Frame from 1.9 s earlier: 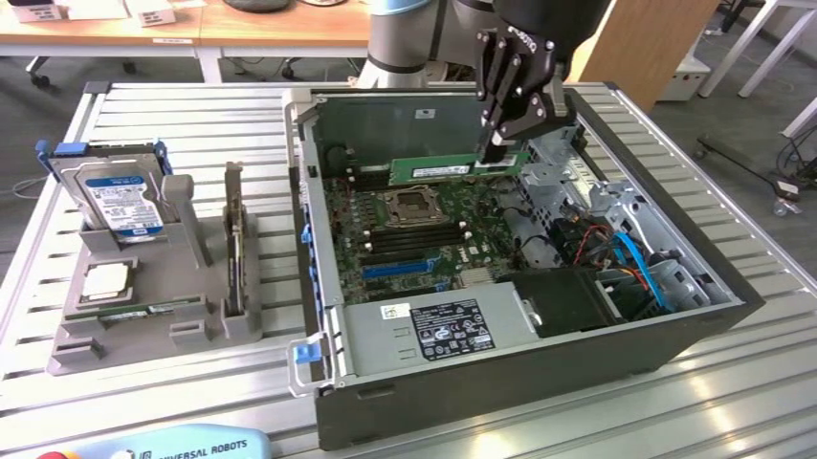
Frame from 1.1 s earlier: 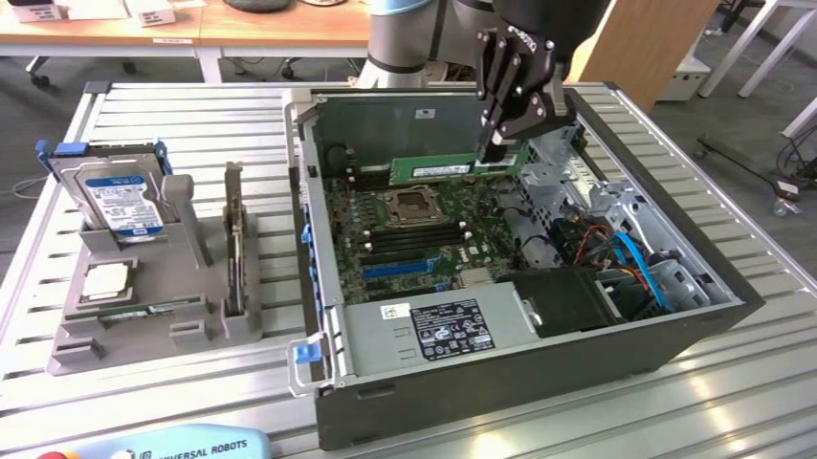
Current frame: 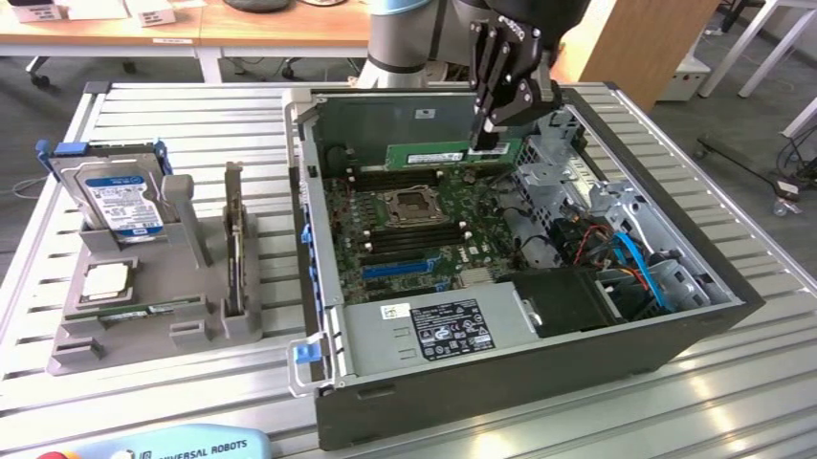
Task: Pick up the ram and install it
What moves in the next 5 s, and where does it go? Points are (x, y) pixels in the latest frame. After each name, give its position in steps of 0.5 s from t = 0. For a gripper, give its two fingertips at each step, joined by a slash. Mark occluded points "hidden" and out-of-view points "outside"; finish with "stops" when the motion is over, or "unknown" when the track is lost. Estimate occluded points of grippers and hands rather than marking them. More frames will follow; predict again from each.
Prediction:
green RAM stick: (452, 153) (449, 149) (447, 145) (444, 140) (441, 134) (438, 127) (434, 121) stops
gripper: (480, 144)/(480, 145) (477, 140)/(477, 141) (473, 135)/(474, 136) (470, 130)/(470, 131) (466, 125)/(467, 126) (463, 119)/(463, 120) (459, 113)/(460, 114) (457, 109)/(457, 110) stops

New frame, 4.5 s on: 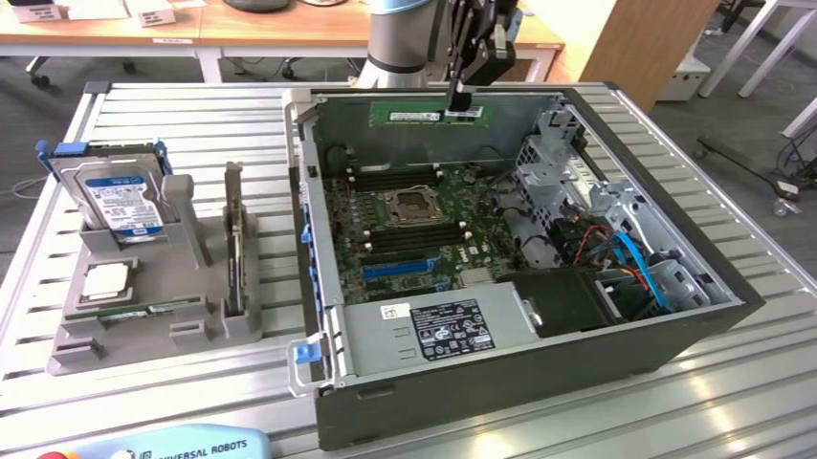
green RAM stick: (430, 113) (431, 115) (432, 117) (432, 120) (431, 125) (430, 129) (429, 133) (432, 134) (436, 134) (441, 134) (446, 134)
gripper: (455, 106)/(455, 107) (456, 107)/(457, 108) (456, 108)/(457, 109) (455, 112)/(456, 113) (454, 118)/(454, 119) (453, 122)/(453, 123) (452, 126)/(452, 127) (452, 126)/(453, 127) (458, 126)/(458, 127) (464, 125)/(465, 126) (468, 125)/(468, 126)

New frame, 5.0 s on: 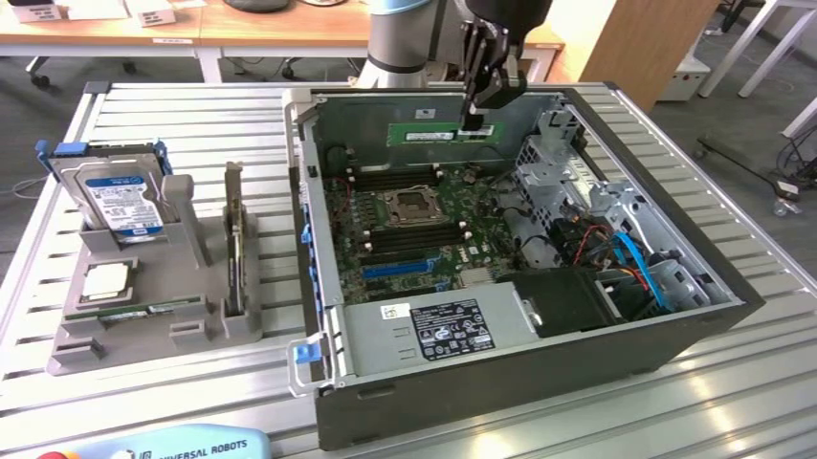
green RAM stick: (446, 134) (445, 138) (444, 142) (443, 146) (442, 149) (442, 150) stops
gripper: (468, 125)/(468, 126) (467, 128)/(467, 129) (466, 132)/(466, 133) (465, 137)/(465, 138) (463, 141)/(464, 142) stops

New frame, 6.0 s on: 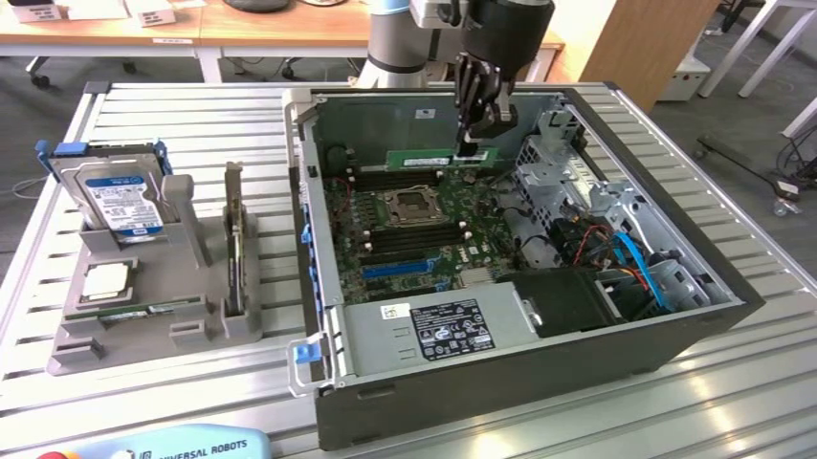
green RAM stick: (442, 161) (441, 162) (440, 164) (440, 166) (439, 168) (437, 171) (437, 174) (436, 176) (435, 179) (434, 182) (434, 186)
gripper: (463, 152)/(463, 153) (462, 154)/(462, 155) (461, 155)/(461, 156) (461, 156)/(461, 157) (460, 159)/(460, 160) (458, 163)/(459, 164) (457, 166)/(458, 167) (456, 169)/(457, 170) (455, 172)/(456, 173) stops

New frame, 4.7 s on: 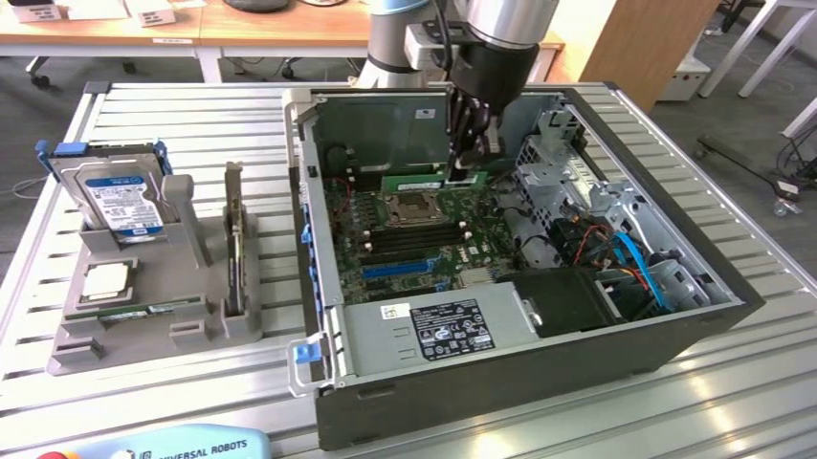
green RAM stick: (434, 184) (433, 187) (433, 190) (432, 192) (431, 194) (431, 197) (430, 200) (429, 202) stops
gripper: (454, 176)/(454, 177) (453, 179)/(453, 180) (452, 182)/(452, 183) (451, 184)/(452, 185) (450, 187)/(451, 188) (449, 189)/(450, 190) (449, 192)/(449, 193) (448, 195)/(448, 196) stops

